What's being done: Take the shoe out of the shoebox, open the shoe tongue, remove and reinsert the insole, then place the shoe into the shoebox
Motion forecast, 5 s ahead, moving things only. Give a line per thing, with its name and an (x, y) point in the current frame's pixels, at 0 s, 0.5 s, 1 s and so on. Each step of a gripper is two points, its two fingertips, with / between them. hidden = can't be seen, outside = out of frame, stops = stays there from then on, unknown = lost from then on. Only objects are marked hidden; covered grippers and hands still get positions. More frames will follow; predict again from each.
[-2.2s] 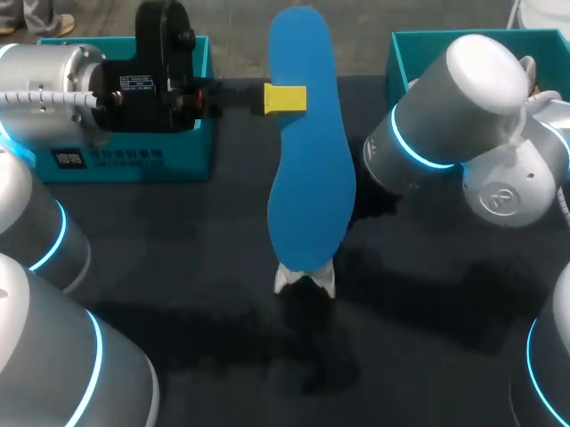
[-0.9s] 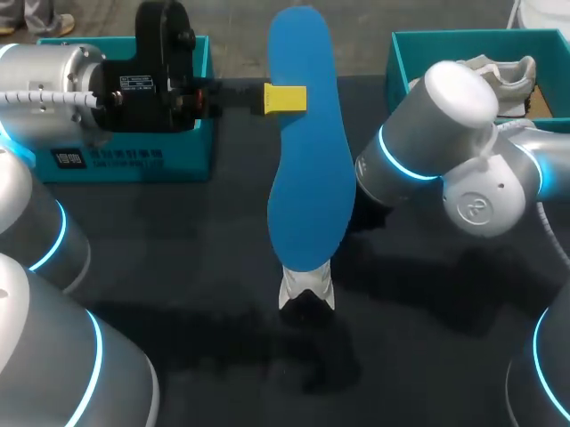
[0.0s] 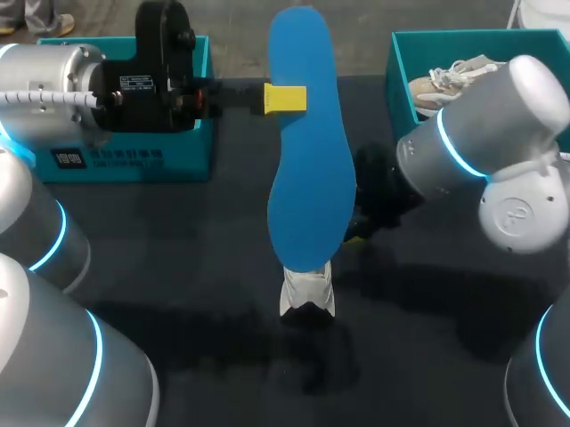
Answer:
blue and black insole: (310, 142) (310, 142) (310, 142) (310, 142) (310, 142) (309, 142) (291, 121) (279, 113) (277, 124) (277, 132) (290, 126)
robot's left gripper: (305, 98)/(305, 98) (305, 98)/(305, 98) (305, 98)/(305, 98) (305, 98)/(305, 98) (305, 98)/(305, 98) (305, 103)/(305, 103) (273, 100)/(273, 102) (275, 100)/(274, 104) (274, 125)/(273, 129) (269, 136)/(269, 139) (279, 147)/(279, 149)
robot's right gripper: (303, 224)/(341, 237) (298, 190)/(330, 208) (334, 136)/(348, 165) (358, 121)/(364, 155) (360, 113)/(366, 150) (360, 110)/(367, 147) (360, 110)/(367, 147) (360, 110)/(367, 147) (360, 110)/(367, 147) (360, 110)/(367, 147) (357, 106)/(364, 144)

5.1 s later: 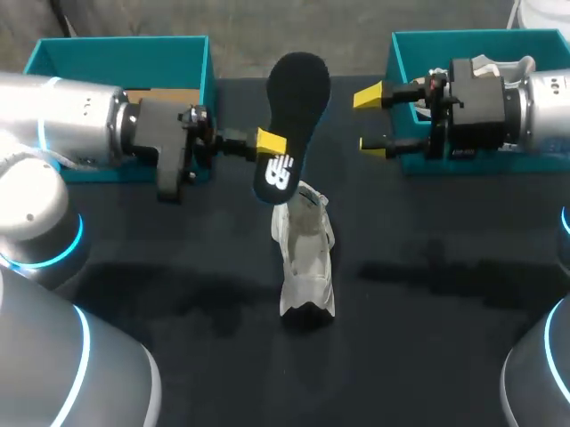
blue and black insole: (292, 125) (309, 140) (312, 138) (316, 136) (318, 145) (318, 157) (316, 158) (312, 159) (306, 159) (300, 160) (298, 161)
robot's left gripper: (284, 148)/(283, 150) (306, 158)/(306, 160) (316, 161)/(316, 163) (315, 160)/(315, 161) (295, 137)/(285, 159) (283, 113)/(252, 142) (292, 104)/(253, 132) (300, 110)/(245, 133) (309, 105)/(250, 122) (319, 102)/(257, 115) (325, 102)/(262, 113)
robot's right gripper: (354, 104)/(360, 142) (336, 100)/(341, 138) (324, 105)/(328, 127) (325, 119)/(325, 121) (331, 129)/(331, 131) (326, 139)/(326, 141) (324, 139)/(324, 141) (323, 131)/(324, 133) (314, 138)/(315, 139) (307, 139)/(308, 141) (305, 140)/(305, 141)

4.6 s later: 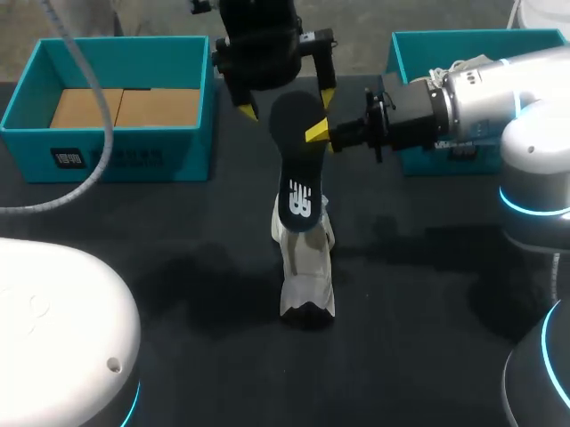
blue and black insole: (299, 160) (297, 161) (298, 161) (304, 158) (311, 154) (317, 152) (320, 153) (315, 154) (307, 161) (305, 159) (297, 156)
robot's left gripper: (321, 102)/(259, 115) (325, 102)/(262, 112) (322, 104)/(260, 115) (308, 90)/(251, 112) (282, 100)/(237, 129) (261, 97)/(233, 134) (250, 96)/(235, 136) (250, 94)/(247, 136) (268, 93)/(265, 135) (270, 101)/(266, 141) (273, 101)/(271, 141)
robot's right gripper: (306, 139)/(307, 141) (305, 140)/(305, 142) (306, 140)/(306, 142) (311, 136)/(311, 137) (319, 133)/(320, 135) (328, 133)/(328, 134) (328, 130)/(328, 132) (323, 131)/(323, 132) (315, 142)/(316, 143) (313, 137)/(314, 138) (304, 130)/(305, 132)

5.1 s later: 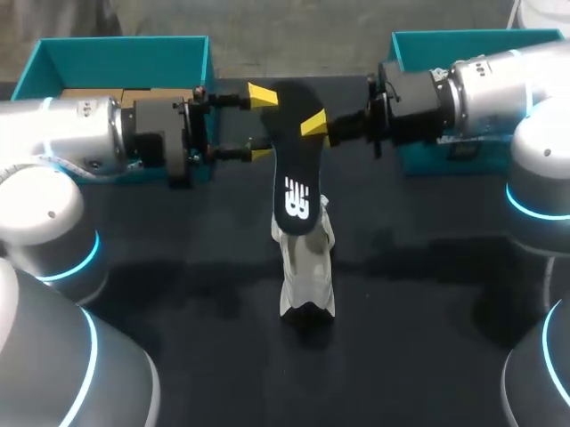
blue and black insole: (295, 156) (291, 158) (290, 159) (290, 159) (289, 160) (288, 168) (286, 179) (278, 195) (276, 193) (274, 194) (262, 197)
robot's left gripper: (276, 101)/(275, 142) (282, 113)/(282, 132) (286, 122)/(286, 132) (288, 128)/(288, 133) (290, 130)/(290, 135) (291, 135)/(290, 139) (288, 148)/(288, 152) (282, 166)/(282, 170) (281, 166)/(281, 170) (281, 166)/(281, 170) (281, 180)/(280, 184)
robot's right gripper: (301, 132)/(302, 134) (298, 134)/(298, 136) (298, 135)/(298, 137) (298, 137)/(299, 138) (298, 137)/(298, 138) (297, 136)/(298, 144) (309, 134)/(322, 162) (318, 155)/(341, 168) (318, 153)/(341, 166) (318, 153)/(342, 166) (326, 176)/(350, 172)

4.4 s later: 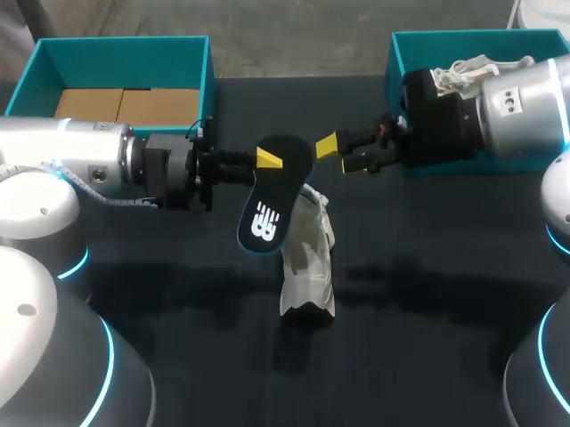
blue and black insole: (276, 194) (264, 196) (252, 199) (245, 199) (247, 199) (249, 209) (250, 213) (256, 220) (260, 230) (264, 239) (273, 241)
robot's left gripper: (281, 166)/(281, 170) (282, 175)/(282, 179) (261, 183)/(261, 188) (266, 185)/(266, 189) (267, 192)/(267, 196) (270, 204)/(270, 208) (269, 207)/(269, 211) (273, 214)/(273, 218) (276, 229)/(276, 233) (279, 238)/(279, 241) (288, 236)/(288, 240)
robot's right gripper: (318, 153)/(341, 166) (322, 173)/(347, 174) (341, 192)/(356, 170) (342, 186)/(357, 166) (348, 201)/(358, 171) (369, 240)/(368, 202) (370, 241)/(369, 203) (377, 248)/(373, 201) (372, 258)/(366, 213) (370, 257)/(363, 212) (363, 260)/(356, 216)

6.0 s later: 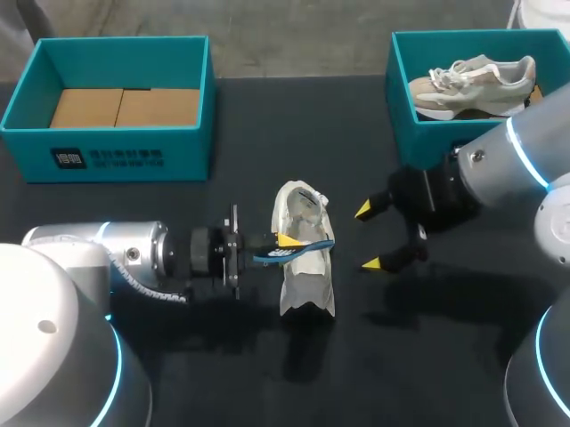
blue and black insole: (293, 251) (297, 259) (297, 261) (297, 261) (299, 260) (301, 258) (302, 256) (304, 257) (306, 259) stops
robot's right gripper: (366, 266)/(360, 222) (366, 267)/(360, 223) (365, 267)/(359, 223) (358, 268)/(350, 223) (350, 265)/(342, 220) (349, 268)/(341, 223) (349, 272)/(342, 226) (349, 273)/(342, 227) (348, 273)/(341, 227) (346, 269)/(338, 223) (342, 265)/(334, 221)

